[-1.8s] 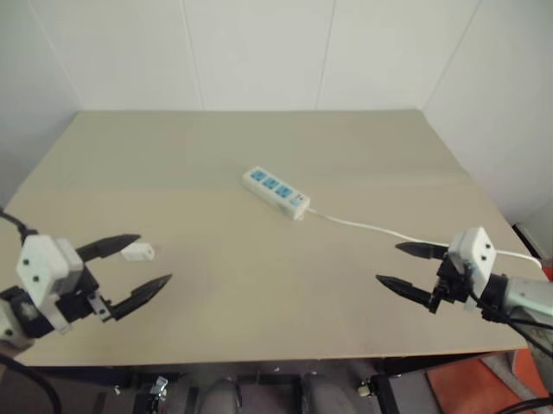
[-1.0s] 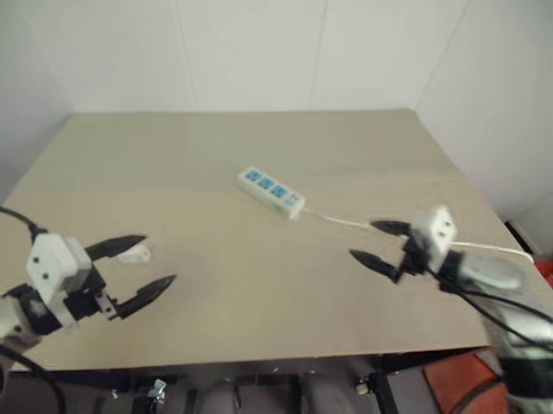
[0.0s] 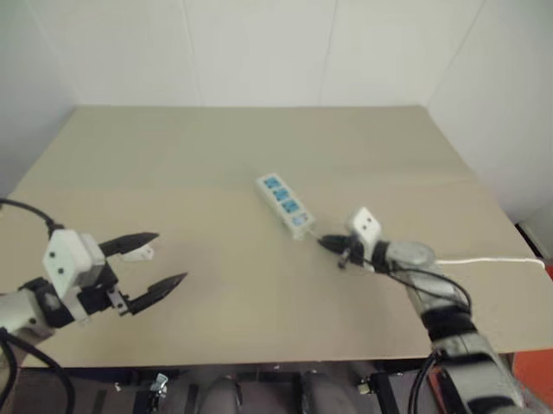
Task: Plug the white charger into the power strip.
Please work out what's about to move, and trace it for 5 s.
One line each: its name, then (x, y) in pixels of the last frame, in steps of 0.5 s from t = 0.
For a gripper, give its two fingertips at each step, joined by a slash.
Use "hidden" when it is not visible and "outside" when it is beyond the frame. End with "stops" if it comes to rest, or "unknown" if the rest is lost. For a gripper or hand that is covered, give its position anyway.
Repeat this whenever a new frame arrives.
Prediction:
white power strip with blue sockets: (285, 205) (277, 255) (277, 255) (277, 256) (275, 256) (271, 256) (265, 255) (260, 256) (262, 247) (250, 282) (247, 294)
white charger: (137, 252) (137, 252) (137, 252) (137, 252) (137, 252) (133, 254) (126, 259) (122, 261) (124, 257) stops
left gripper: (160, 235)/(188, 273) (164, 234)/(190, 273) (167, 234)/(192, 273) (168, 236)/(193, 275) (168, 239)/(193, 278) (168, 238)/(192, 277) (167, 237)/(192, 275) (166, 235)/(192, 274) (168, 231)/(193, 271) (168, 233)/(189, 274) (123, 183)/(137, 227)
right gripper: (321, 237)/(317, 241) (328, 275)/(319, 285) (311, 258)/(292, 275) (300, 250)/(276, 272) (302, 255)/(279, 277) (301, 256)/(278, 278) (293, 254)/(270, 275) (288, 254)/(266, 276) (292, 238)/(274, 266) (278, 260)/(275, 296) (274, 272)/(273, 309)

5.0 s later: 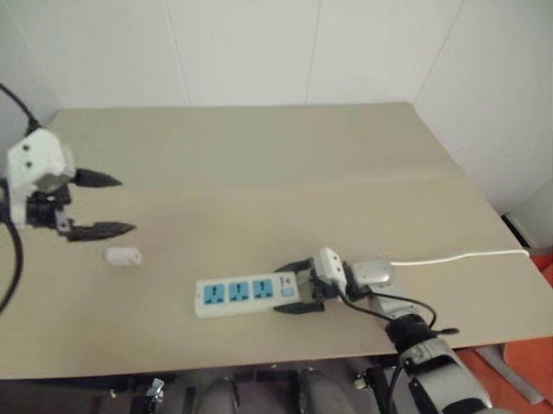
white power strip with blue sockets: (247, 294) (245, 293) (244, 292) (243, 292) (242, 293) (243, 295) (242, 296) (240, 297) (235, 299) stops
white charger: (124, 257) (124, 257) (124, 257) (125, 257) (128, 256) (132, 256) (152, 236) (200, 189) (255, 163) (261, 226) (263, 270)
left gripper: (123, 183)/(137, 227) (113, 225)/(119, 253) (111, 244)/(114, 273) (117, 248)/(120, 280) (127, 250)/(130, 276) (135, 251)/(137, 274) (159, 231)/(161, 251) (211, 179)/(214, 197) (267, 145)/(272, 161) (274, 209)/(275, 225) (277, 253)/(276, 270)
right gripper: (274, 272)/(273, 309) (271, 271)/(270, 308) (270, 271)/(268, 308) (270, 272)/(267, 308) (271, 274)/(266, 310) (271, 276)/(267, 312) (271, 277)/(266, 313) (269, 277)/(265, 314) stops

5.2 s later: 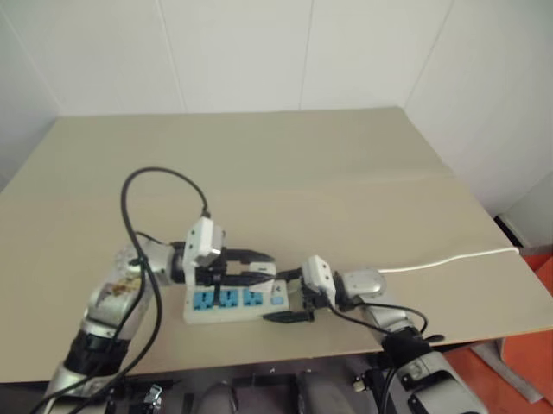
white charger: (262, 277) (263, 279) (258, 283) (257, 273) (257, 259) (254, 262) (252, 281) (252, 287) (252, 289) stops
left gripper: (276, 260)/(276, 277) (276, 261)/(276, 279) (271, 267)/(272, 284) (270, 256)/(271, 273) (270, 242)/(271, 259) (267, 246)/(268, 263) (265, 264)/(266, 280) (265, 271)/(266, 288) (264, 273)/(265, 292) (258, 279)/(260, 300) (250, 280)/(254, 316)

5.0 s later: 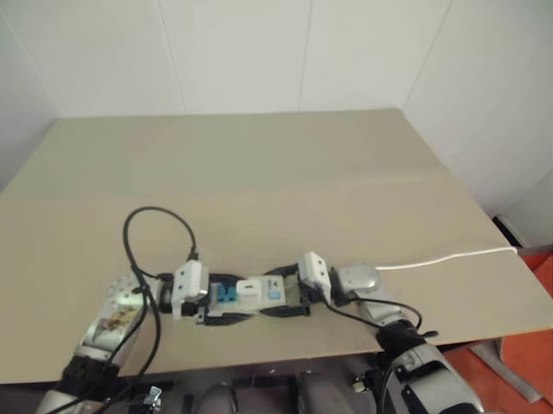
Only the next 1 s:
white power strip with blue sockets: (234, 297) (234, 295) (250, 285)
white charger: (249, 292) (249, 290) (266, 279)
left gripper: (250, 280)/(254, 316) (229, 242)/(231, 287) (175, 264)/(180, 310)
right gripper: (264, 274)/(259, 311) (261, 273)/(259, 315) (335, 259)/(327, 297)

